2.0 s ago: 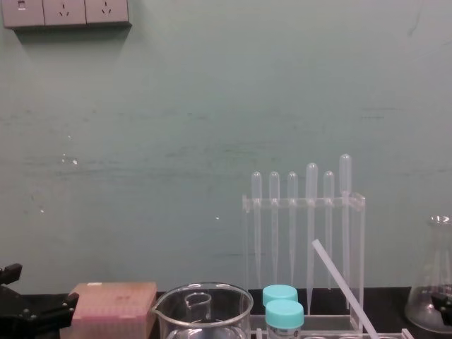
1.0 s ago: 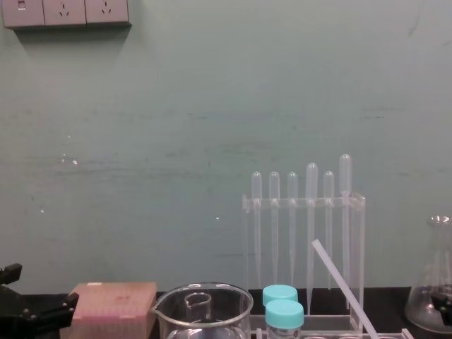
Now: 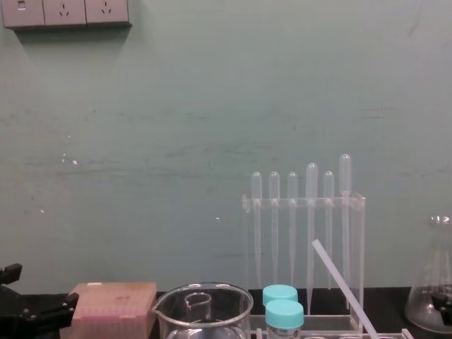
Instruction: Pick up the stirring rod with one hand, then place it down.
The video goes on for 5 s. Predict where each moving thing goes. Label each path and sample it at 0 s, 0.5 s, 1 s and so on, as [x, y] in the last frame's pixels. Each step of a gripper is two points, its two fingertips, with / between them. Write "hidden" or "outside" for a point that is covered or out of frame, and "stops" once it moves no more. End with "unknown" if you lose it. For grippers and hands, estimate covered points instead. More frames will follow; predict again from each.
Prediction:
white plastic stirring rod: [365, 321] [365, 321] [365, 321] [365, 321] [365, 321] [365, 321] [366, 321] [366, 321] [366, 287] [366, 254] [371, 193]
right gripper: [434, 299]/[451, 263] [409, 258]/[436, 212] [342, 240]/[388, 189] [307, 268]/[346, 224] [302, 290]/[337, 257] [306, 291]/[336, 262] [314, 286]/[332, 267] [323, 280]/[328, 272] [327, 241]/[333, 233] [330, 201]/[337, 194] [346, 136]/[353, 128]

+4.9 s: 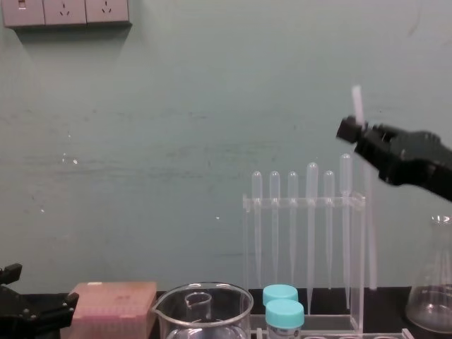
white plastic stirring rod: [367, 188] [384, 212] [390, 220] stops
right gripper: [343, 131]/[350, 124] [360, 154]/[367, 146] [367, 161]/[374, 154] stops

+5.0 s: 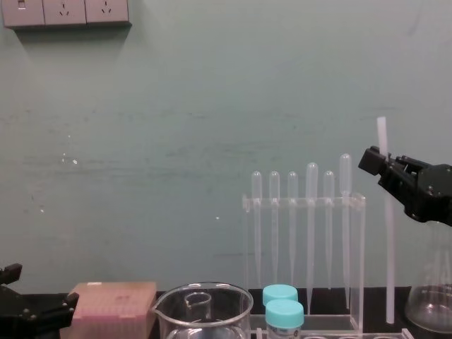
white plastic stirring rod: [389, 220] [390, 235] [381, 262] [376, 295] [376, 316] [375, 319] [367, 321] stops
right gripper: [364, 161]/[371, 154] [361, 177]/[368, 169] [350, 207]/[357, 199] [341, 243]/[347, 235] [337, 268]/[342, 259] [336, 270]/[342, 260] [327, 274]/[341, 254] [322, 281]/[345, 249] [346, 202]/[379, 173] [387, 242]/[426, 223] [395, 253]/[435, 236]

